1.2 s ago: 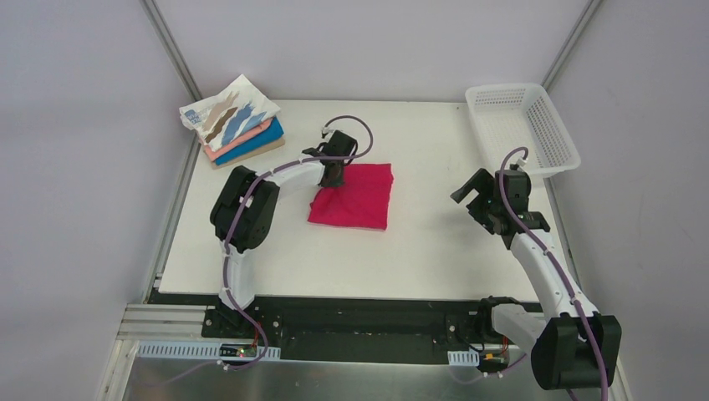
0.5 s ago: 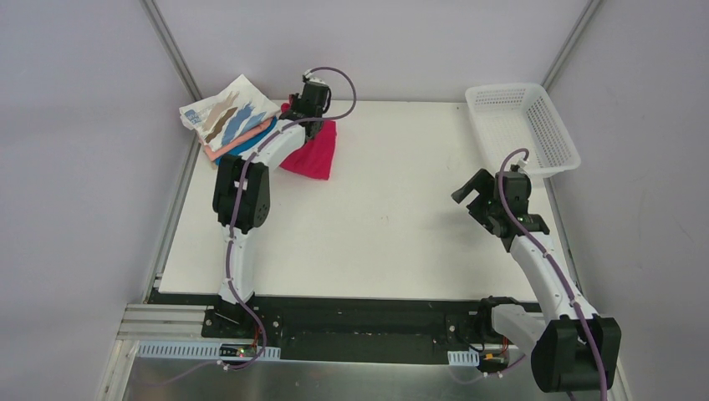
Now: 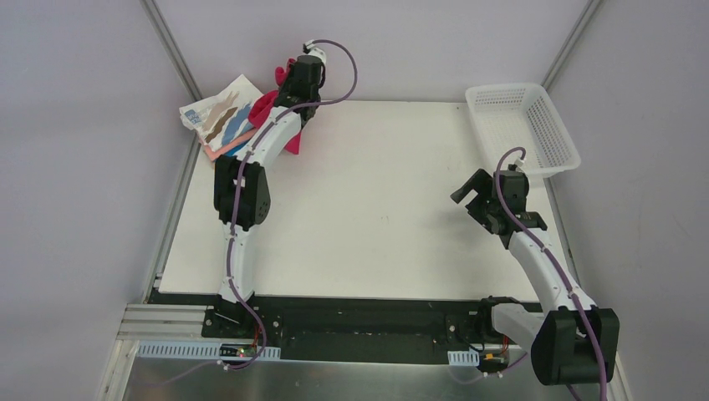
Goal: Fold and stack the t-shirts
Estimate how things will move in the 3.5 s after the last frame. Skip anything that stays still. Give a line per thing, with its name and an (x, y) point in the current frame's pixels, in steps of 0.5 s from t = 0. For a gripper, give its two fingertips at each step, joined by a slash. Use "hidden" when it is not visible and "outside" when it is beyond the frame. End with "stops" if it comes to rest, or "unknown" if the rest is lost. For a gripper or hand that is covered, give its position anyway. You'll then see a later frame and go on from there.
folded red t-shirt: (280, 110) (264, 90) (250, 90) (237, 95) (233, 100) (227, 105) stops
robot's left gripper: (280, 86)/(281, 87) (262, 63)/(263, 63) (237, 55)/(239, 55) (216, 75)/(217, 75) (206, 88)/(207, 87) (190, 104)/(205, 98) (174, 95)/(205, 82) (260, 162)/(293, 153)

